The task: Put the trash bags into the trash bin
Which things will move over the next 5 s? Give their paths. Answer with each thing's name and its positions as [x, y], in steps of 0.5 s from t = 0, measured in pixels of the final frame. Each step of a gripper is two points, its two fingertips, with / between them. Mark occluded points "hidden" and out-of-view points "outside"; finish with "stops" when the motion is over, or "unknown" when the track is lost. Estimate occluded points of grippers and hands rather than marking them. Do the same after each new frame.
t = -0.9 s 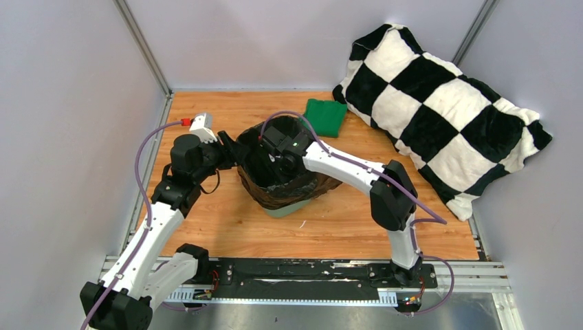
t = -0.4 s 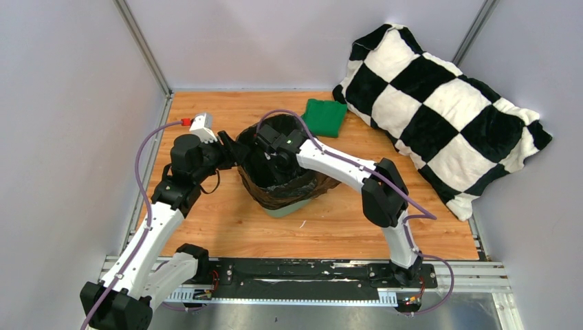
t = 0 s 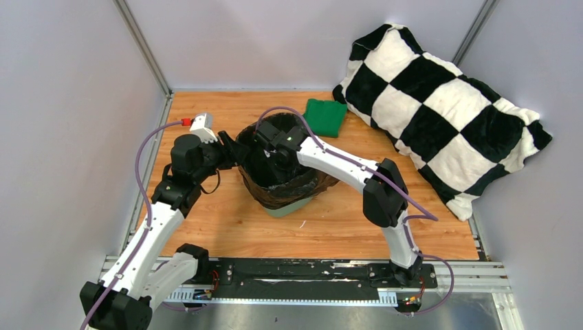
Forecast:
robot's right gripper: [283, 184]/[285, 183] [285, 182]/[286, 182] [285, 180]/[287, 180] [286, 178]/[288, 177] [283, 176]/[284, 175] [284, 173]/[285, 173] [282, 169]/[283, 168] [286, 154]/[291, 151] [332, 156]/[349, 153] [314, 139]/[325, 134] [312, 141]/[324, 135]

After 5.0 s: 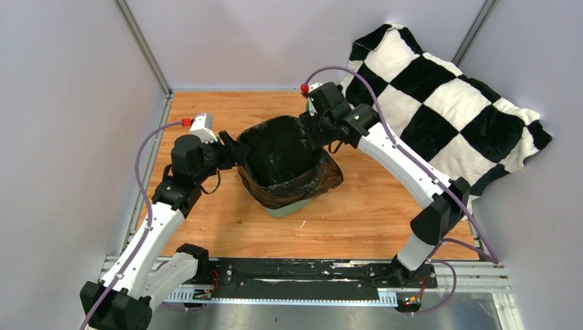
robot's left gripper: [239, 149]/[250, 147] [239, 149]/[249, 147] [238, 149]/[249, 147] [238, 149]/[249, 147] [239, 149]/[250, 147] [235, 153]/[251, 150] [228, 149]/[250, 146] [217, 140]/[242, 138] [209, 141]/[236, 140] stops
robot's right gripper: [312, 141]/[325, 135] [308, 140]/[328, 131] [350, 154]/[357, 153] [341, 170]/[342, 170] [319, 164]/[319, 164] [325, 161]/[328, 162] [328, 157]/[334, 158] [337, 148]/[356, 148] [349, 143]/[375, 143] [356, 141]/[382, 140] [355, 140]/[382, 139]

